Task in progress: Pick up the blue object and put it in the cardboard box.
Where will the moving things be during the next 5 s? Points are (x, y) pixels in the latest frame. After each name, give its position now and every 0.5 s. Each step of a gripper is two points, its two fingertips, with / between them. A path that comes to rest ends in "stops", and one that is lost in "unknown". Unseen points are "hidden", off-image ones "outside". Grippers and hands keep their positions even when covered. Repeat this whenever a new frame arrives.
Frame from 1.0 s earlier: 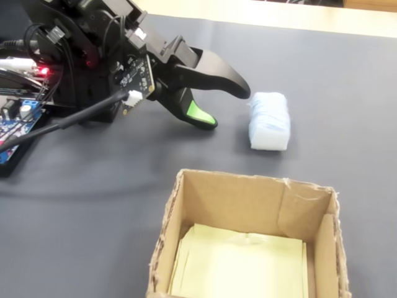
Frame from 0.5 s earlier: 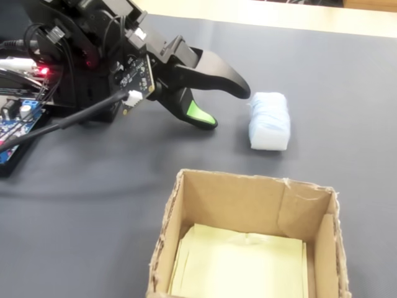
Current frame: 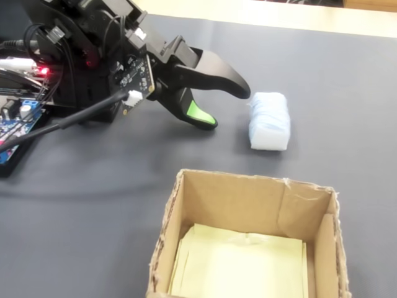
black gripper with green pad: (215, 125)/(247, 95) (215, 125)/(247, 95) (215, 125)/(247, 95) (215, 125)/(247, 95) (215, 125)/(247, 95) (216, 122)/(251, 93) (219, 113)/(261, 89) (225, 109)/(270, 89) (240, 117)/(280, 104) (253, 125)/(289, 115) (259, 127)/(297, 113)

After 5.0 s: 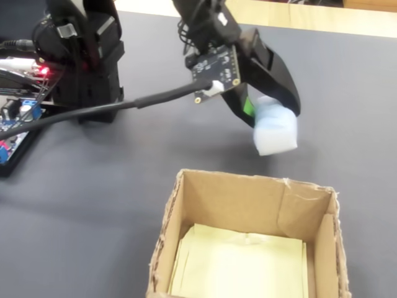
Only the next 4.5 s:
light blue yarn-wrapped foam block: (275, 124) (264, 100) (263, 88) (244, 156) (247, 197) (263, 220) (280, 242) (287, 251) stops
black gripper with green pad: (259, 127)/(297, 113) (258, 105)/(292, 80) (280, 100)/(297, 65) (259, 154)/(276, 147) (260, 160)/(280, 152) (277, 132)/(300, 106) (293, 104)/(320, 59) (277, 88)/(302, 40) (241, 101)/(266, 59) (216, 122)/(249, 90)

